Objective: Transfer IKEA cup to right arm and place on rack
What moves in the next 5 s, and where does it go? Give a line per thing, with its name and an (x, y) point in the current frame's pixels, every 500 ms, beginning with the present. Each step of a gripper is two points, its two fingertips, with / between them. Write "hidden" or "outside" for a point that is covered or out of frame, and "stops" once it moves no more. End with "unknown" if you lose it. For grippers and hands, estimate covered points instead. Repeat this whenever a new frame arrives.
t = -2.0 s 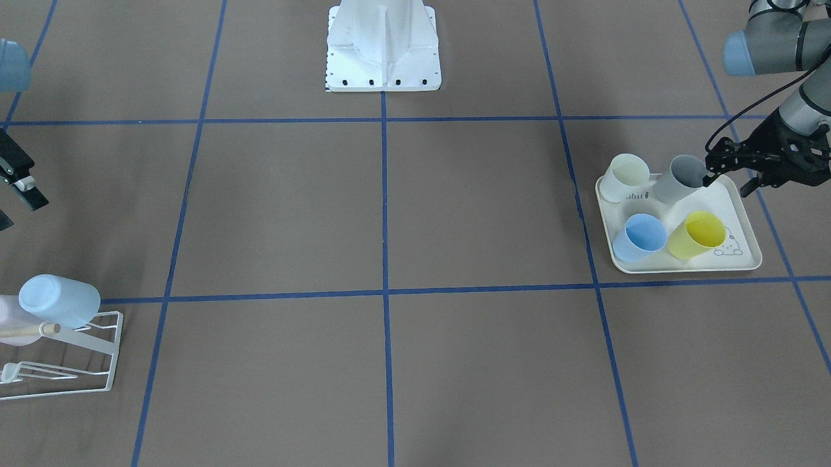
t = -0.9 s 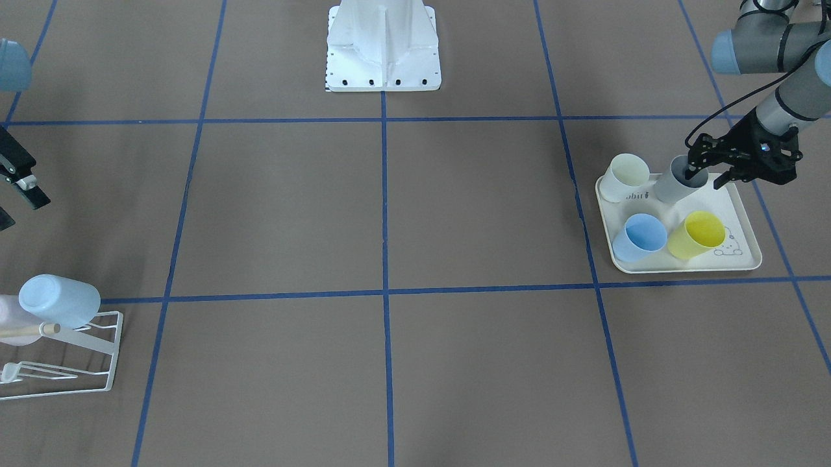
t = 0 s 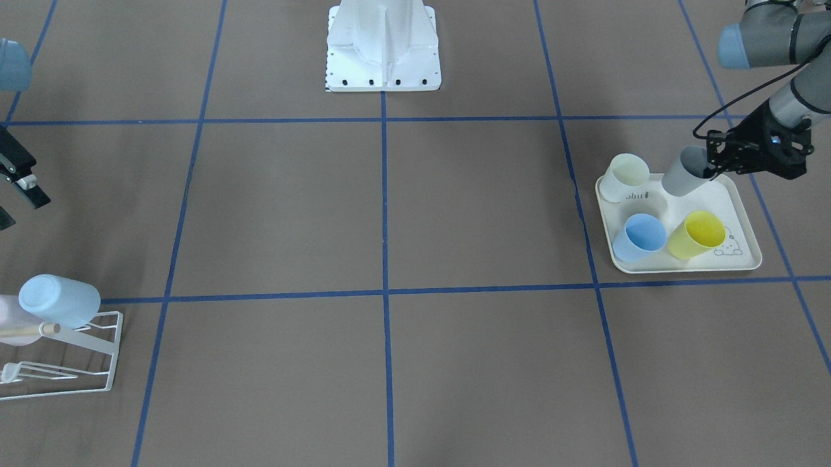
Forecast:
light grey cup: (686, 171) (683, 161) (600, 159) (517, 158) (448, 153) (419, 140) (386, 129) (369, 118) (354, 108) (343, 100) (341, 96)
robot's left gripper: (707, 177)/(706, 176) (717, 165)/(716, 165) (654, 159)/(653, 159) (535, 148)/(534, 148) (467, 162)/(466, 162) (433, 149)/(433, 149) (400, 138)/(400, 137) (381, 126)/(381, 125) (366, 116)/(366, 115) (358, 111)/(358, 110) (356, 108)/(356, 108)
robot's right gripper: (46, 207)/(12, 227) (47, 207)/(13, 227) (65, 207)/(34, 228) (143, 202)/(123, 222) (238, 169)/(230, 185) (304, 130)/(311, 142) (317, 120)/(332, 129) (315, 120)/(333, 129) (316, 120)/(334, 129) (317, 120)/(335, 128) (322, 124)/(335, 130)

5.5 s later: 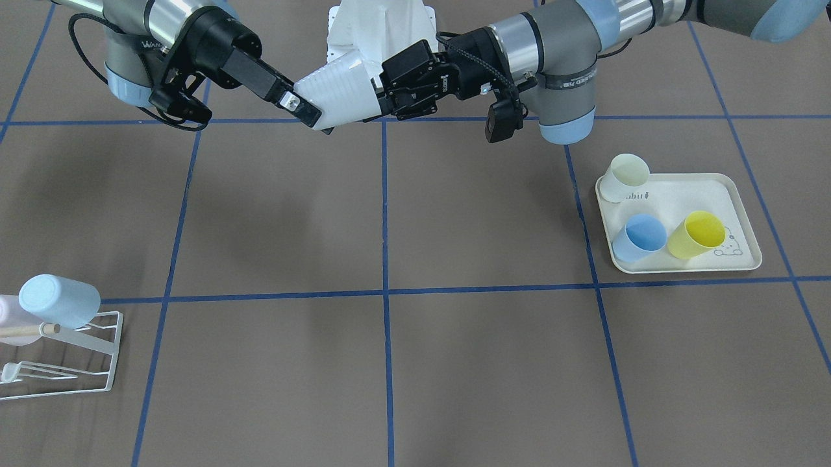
light grey cup: (339, 92) (272, 130) (204, 168) (113, 205) (21, 231) hidden hidden hidden hidden hidden hidden
robot's left gripper: (359, 114)/(353, 100) (377, 127)/(365, 97) (401, 147)/(389, 119) (412, 166)/(397, 140) (416, 177)/(401, 154) stops
robot's right gripper: (318, 121)/(331, 128) (304, 129)/(315, 138) (224, 171)/(230, 184) (83, 213)/(75, 229) outside outside outside outside outside outside outside

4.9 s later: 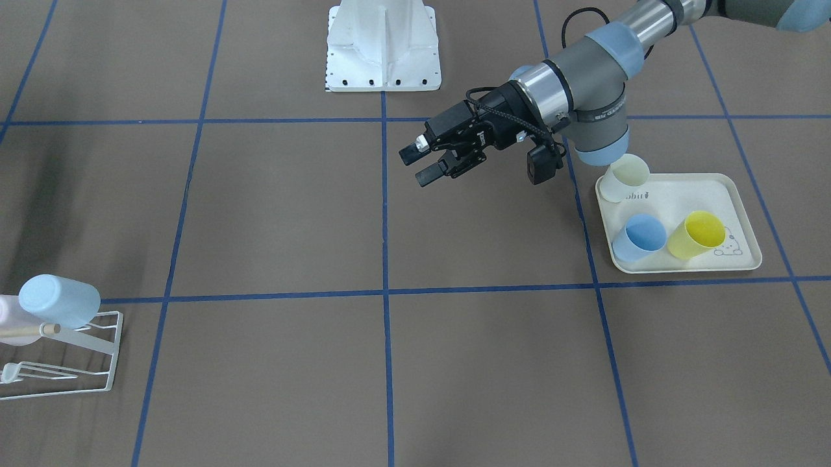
robot's left gripper: (417, 181)/(402, 160) (417, 181)/(402, 160) (417, 181)/(402, 160) (429, 194)/(412, 170) (507, 251)/(474, 227) (664, 287)/(618, 264) (756, 264)/(709, 244) (773, 238)/(728, 226) (765, 238)/(720, 229) (741, 238)/(700, 229) (724, 240)/(709, 237)

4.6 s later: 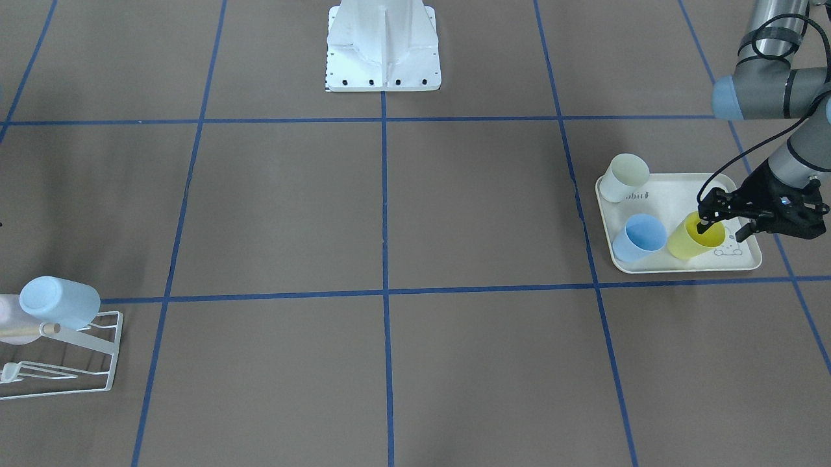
yellow cup: (696, 235) (696, 235) (706, 231) (718, 227) (702, 221) (608, 208) (514, 195) (448, 184) (426, 176) (404, 168) (382, 159)
robot's left gripper: (739, 238)/(699, 230) (719, 240)/(713, 238) (722, 239)/(721, 238) (755, 236)/(753, 236) (737, 223)/(735, 223) (599, 204)/(598, 203) (515, 196)/(514, 196) (465, 188)/(464, 187) (430, 179)/(430, 178) (418, 179)/(417, 178) (384, 161)/(384, 161)
robot's right gripper: outside outside (2, 232)/outside (5, 232)/outside (17, 231)/outside (76, 230)/(62, 245) (192, 200)/(175, 219) (232, 167)/(226, 183) (252, 147)/(256, 159) (272, 129)/(291, 137) (281, 126)/(305, 133)

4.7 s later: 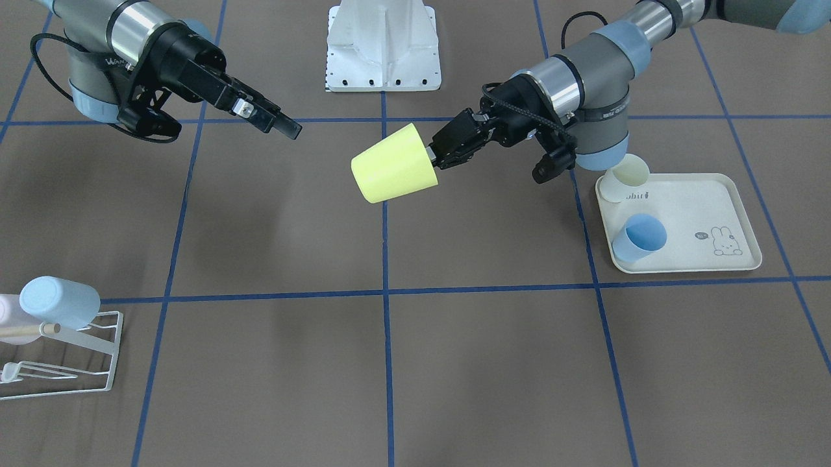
yellow cup: (393, 165) (371, 154) (348, 144) (331, 134) (322, 126) (314, 119) (312, 117) (311, 116) (304, 117) (221, 169) (135, 224)
robot's left gripper: (405, 172)/(405, 171) (373, 157)/(372, 157) (356, 149)/(356, 149) (347, 143)/(347, 143) (337, 135)/(336, 135) (330, 129)/(329, 129) (328, 127)/(328, 127) (323, 129)/(322, 127) (329, 136)/(316, 115) (348, 146)/(334, 123) (362, 157)/(349, 136)
robot's right gripper: (275, 126)/(298, 133) (285, 126)/(309, 133) (287, 126)/(311, 133) (288, 129)/(310, 135) (288, 130)/(311, 136) (289, 130)/(312, 136) (289, 131)/(312, 137) (298, 136)/(313, 140) (291, 136)/(307, 140) (220, 161)/(237, 167) (124, 218)/(131, 228)

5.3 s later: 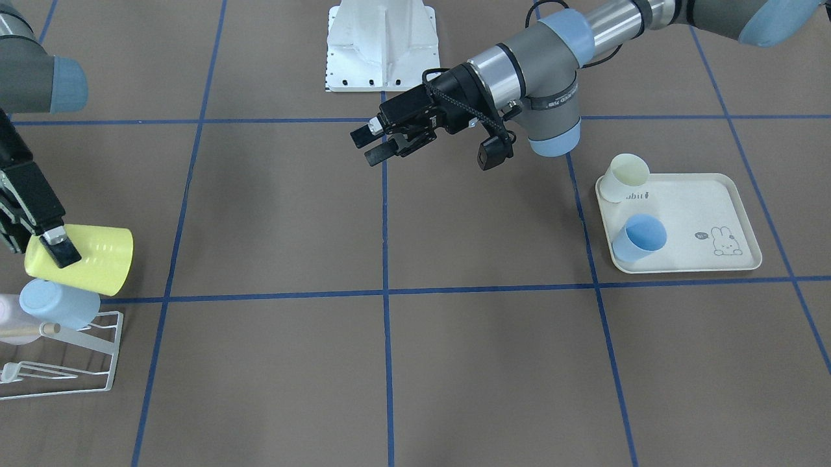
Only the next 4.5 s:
yellow cup: (81, 258) (42, 310) (3, 363) (2, 363) (1, 364) (2, 366) (8, 365) (14, 364) (20, 365) (29, 373)
robot's left gripper: (367, 161)/(354, 142) (368, 163)/(355, 145) (369, 164)/(357, 147) (369, 164)/(357, 147) (369, 164)/(357, 146) (369, 164)/(357, 146) (370, 164)/(358, 146) (370, 165)/(358, 147) (369, 165)/(358, 147) (389, 181)/(370, 161)
robot's right gripper: (79, 263)/(64, 275) (27, 329)/outside outside outside outside outside (4, 373)/outside (15, 370)/outside (25, 369)/outside (41, 358)/outside

